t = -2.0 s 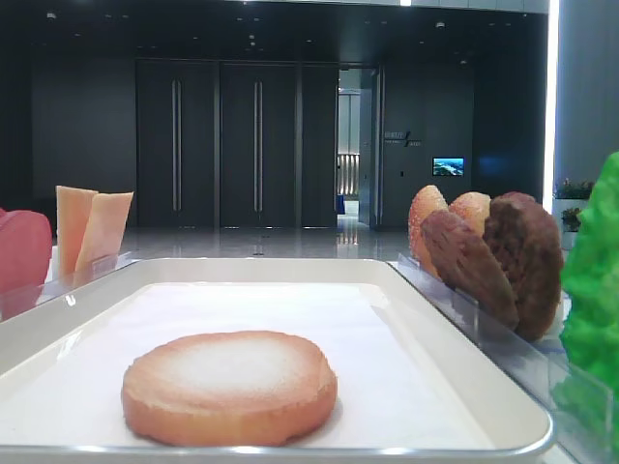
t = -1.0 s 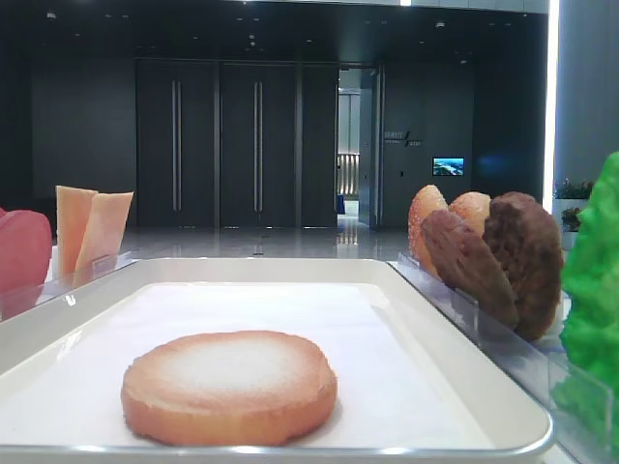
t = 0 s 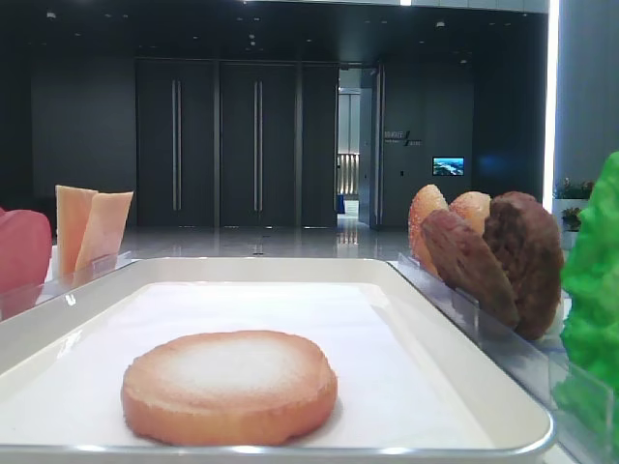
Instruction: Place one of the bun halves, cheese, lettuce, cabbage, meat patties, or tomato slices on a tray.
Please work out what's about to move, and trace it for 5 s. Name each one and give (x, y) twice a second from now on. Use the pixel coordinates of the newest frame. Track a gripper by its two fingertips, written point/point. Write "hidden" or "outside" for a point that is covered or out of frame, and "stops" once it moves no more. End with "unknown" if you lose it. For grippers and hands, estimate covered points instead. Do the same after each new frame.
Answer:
green lettuce leaf: (615, 285) (615, 285) (615, 285) (615, 285) (615, 285) (615, 285) (616, 285) (613, 278) (595, 241) (422, 145) (251, 119)
black gripper: outside outside (613, 49)/(617, 29) (597, 98)/(617, 81) (583, 144)/(617, 135) (588, 147)/(617, 140) (604, 163)/(617, 161) (615, 167)/(617, 169) (599, 122)/(617, 124) outside (232, 19)/(247, 54)

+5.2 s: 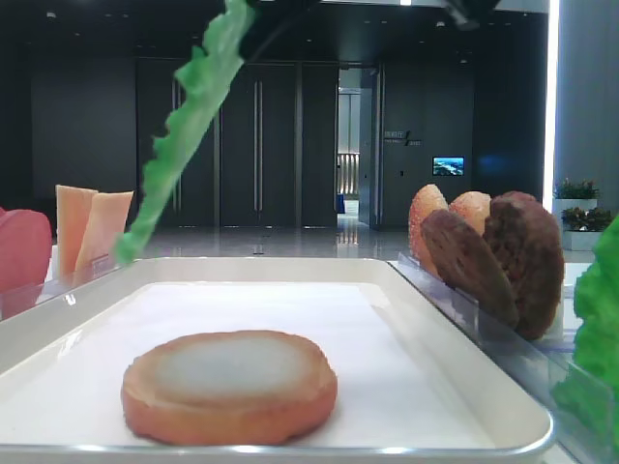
green lettuce leaf: (186, 126) (151, 232) (161, 285) (183, 305) (195, 311) (204, 323) (216, 341) (227, 360) stops
black gripper: (232, 19)/(247, 54) (196, 109)/(203, 145) (207, 163)/(221, 189) (234, 198)/(259, 204) (244, 204)/(279, 208) (242, 194)/(297, 209) (257, 154)/(340, 177) (272, 113)/(384, 145) outside outside outside

